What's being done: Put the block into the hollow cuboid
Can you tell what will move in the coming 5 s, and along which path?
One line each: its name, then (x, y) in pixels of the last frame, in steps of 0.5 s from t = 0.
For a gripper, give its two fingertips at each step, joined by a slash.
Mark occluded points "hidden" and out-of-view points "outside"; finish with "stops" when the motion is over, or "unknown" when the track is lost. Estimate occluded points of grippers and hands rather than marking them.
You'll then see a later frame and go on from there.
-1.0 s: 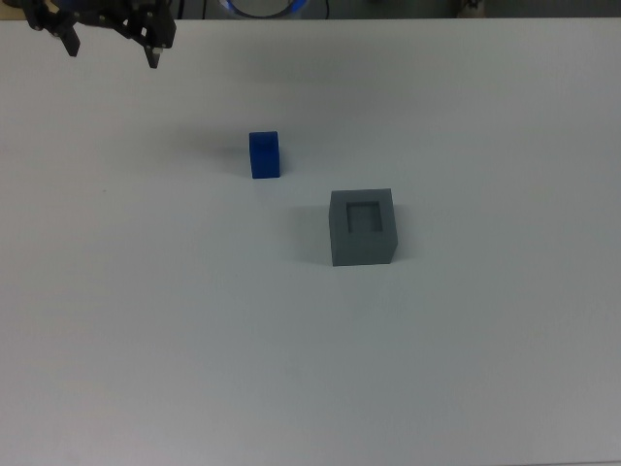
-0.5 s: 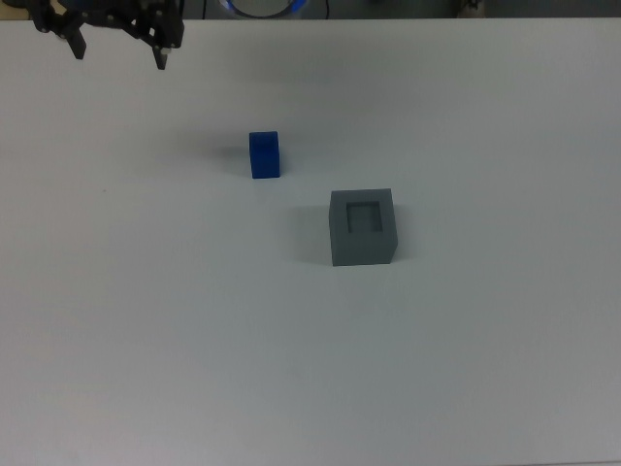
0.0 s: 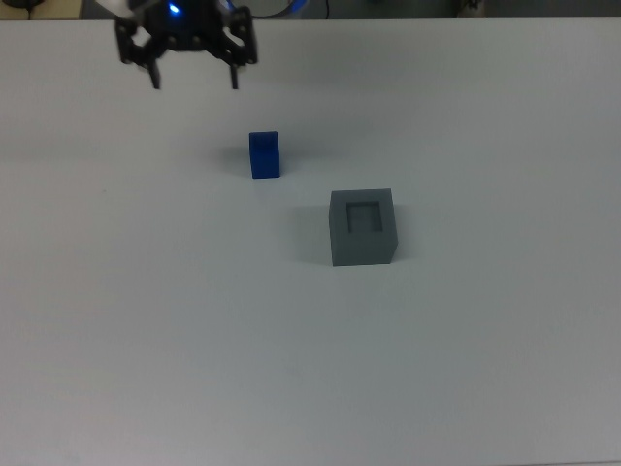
blue block: (264, 155) (264, 155) (263, 156) (260, 157) (268, 159) (311, 151) (371, 195) (370, 205) stops
gripper: (158, 90)/(228, 90) (235, 137)/(293, 128) (227, 159)/(279, 149) (232, 152)/(269, 144) (244, 153)/(272, 147) (283, 141)/(317, 133) (343, 187)/(375, 179) (342, 197)/(374, 188) (344, 194)/(376, 186) (325, 192)/(384, 178) (273, 146)/(339, 137)

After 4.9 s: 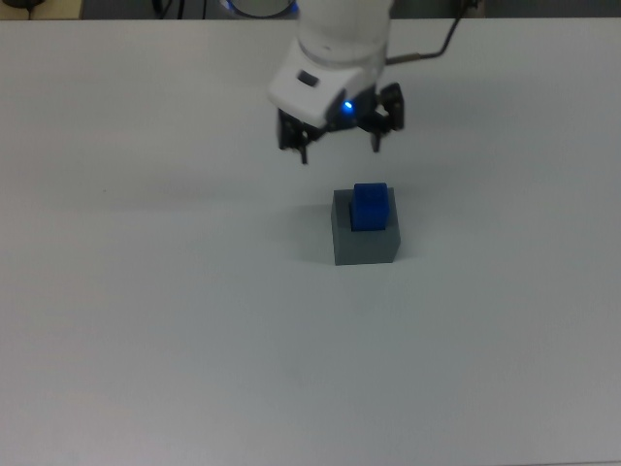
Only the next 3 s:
gripper: (304, 165)/(368, 154) (203, 129)/(272, 130) (197, 130)/(266, 132) (192, 130)/(261, 133) (191, 130)/(260, 132) (190, 130)/(259, 132) (181, 128)/(250, 132)

